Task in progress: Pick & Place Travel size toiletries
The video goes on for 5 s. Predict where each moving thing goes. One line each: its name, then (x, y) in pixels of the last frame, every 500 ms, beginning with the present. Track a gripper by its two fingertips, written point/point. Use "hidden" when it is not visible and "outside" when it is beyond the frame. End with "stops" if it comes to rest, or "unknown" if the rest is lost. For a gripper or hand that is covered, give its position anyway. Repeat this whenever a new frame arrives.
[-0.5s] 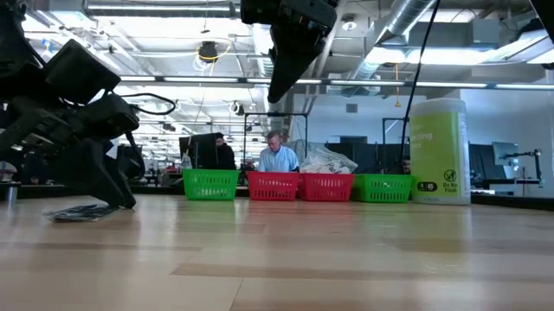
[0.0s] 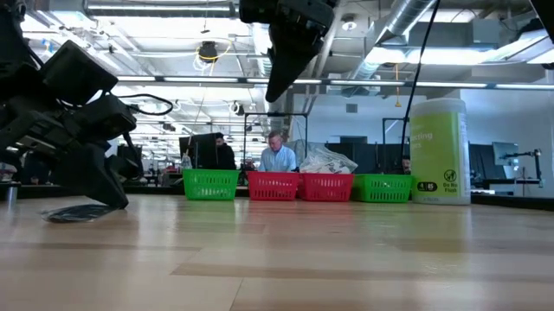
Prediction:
dark toiletry packet in clear wrapper: (80, 213) (140, 190) (201, 167) (236, 135) (252, 115) (255, 127) (263, 145) (263, 151) (262, 157) (259, 169) (257, 175)
robot's left gripper: (113, 213)/(113, 213) (141, 175)/(141, 175) (185, 131)/(185, 131) (221, 97)/(221, 97) (239, 78)/(239, 78) (233, 100)/(233, 100) (256, 123)/(256, 123) (256, 129)/(256, 129) (258, 130)/(258, 130) (259, 127)/(260, 128) (257, 116)/(259, 117)
robot's right gripper: (269, 99)/(268, 103) (263, 97)/(263, 100) (263, 97)/(263, 100) (272, 94)/(270, 98) (278, 79)/(274, 86) (279, 79)/(274, 86) (279, 80)/(276, 87) (277, 85)/(275, 92) (274, 89)/(273, 94) (274, 88)/(272, 94) (266, 90)/(266, 93)

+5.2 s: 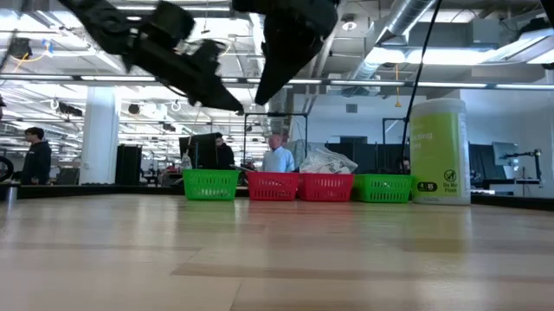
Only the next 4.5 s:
robot's left gripper: (240, 109)/(242, 108) (202, 75)/(203, 72) (178, 68)/(176, 63) (163, 64)/(160, 59) (158, 90)/(155, 86) (151, 87)/(147, 82) (147, 81)/(142, 76) (149, 102)/(144, 99) (149, 115)/(143, 112) (149, 115)/(144, 112)
robot's right gripper: (258, 102)/(258, 103) (264, 88)/(266, 90) (314, 65)/(316, 69) (365, 71)/(365, 76) (398, 65)/(396, 70) (415, 59)/(413, 64) (424, 71)/(424, 76) (423, 76)/(422, 81) stops

